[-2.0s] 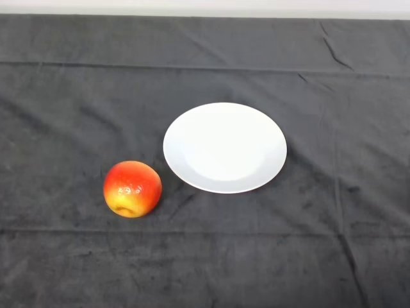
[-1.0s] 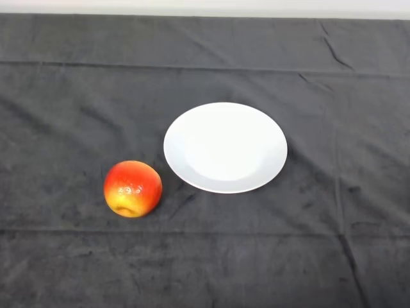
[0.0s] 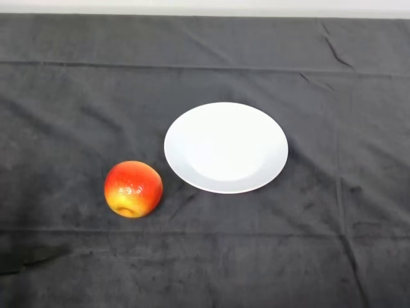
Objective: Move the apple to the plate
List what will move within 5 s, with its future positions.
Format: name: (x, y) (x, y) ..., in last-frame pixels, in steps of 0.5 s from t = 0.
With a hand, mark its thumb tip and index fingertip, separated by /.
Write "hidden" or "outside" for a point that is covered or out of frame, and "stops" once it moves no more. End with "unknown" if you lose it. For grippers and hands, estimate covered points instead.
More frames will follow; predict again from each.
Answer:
red and yellow apple: (133, 189) (133, 189) (133, 189) (135, 185) (149, 180) (154, 162) (190, 158) (226, 153) (228, 155) (231, 135) (258, 112)
black five-fingered robot hand: (69, 250)/(0, 148) (94, 256)/(8, 141) (126, 235)/(54, 119) (161, 221)/(102, 109) (177, 209)/(167, 145) (184, 194)/(174, 130) (215, 191)/(209, 126) (248, 187)/(248, 123) (250, 189)/(250, 127) (252, 190)/(234, 86) (249, 200)/(227, 79)

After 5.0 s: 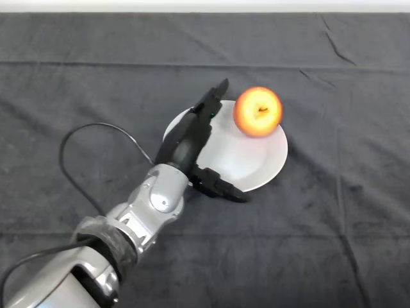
red and yellow apple: (258, 112) (208, 116) (215, 112) (233, 115) (193, 123) (204, 121) (215, 112) (206, 130) (206, 128) (211, 116) (211, 116)
black five-fingered robot hand: (249, 200)/(227, 79) (188, 178)/(152, 52) (125, 183)/(39, 56) (13, 196)/(0, 90) outside outside outside outside outside outside outside

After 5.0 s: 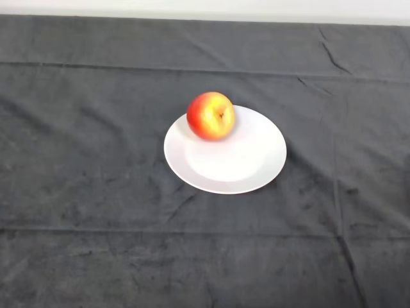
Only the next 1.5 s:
red and yellow apple: (211, 116) (206, 125) (194, 120) (198, 131)

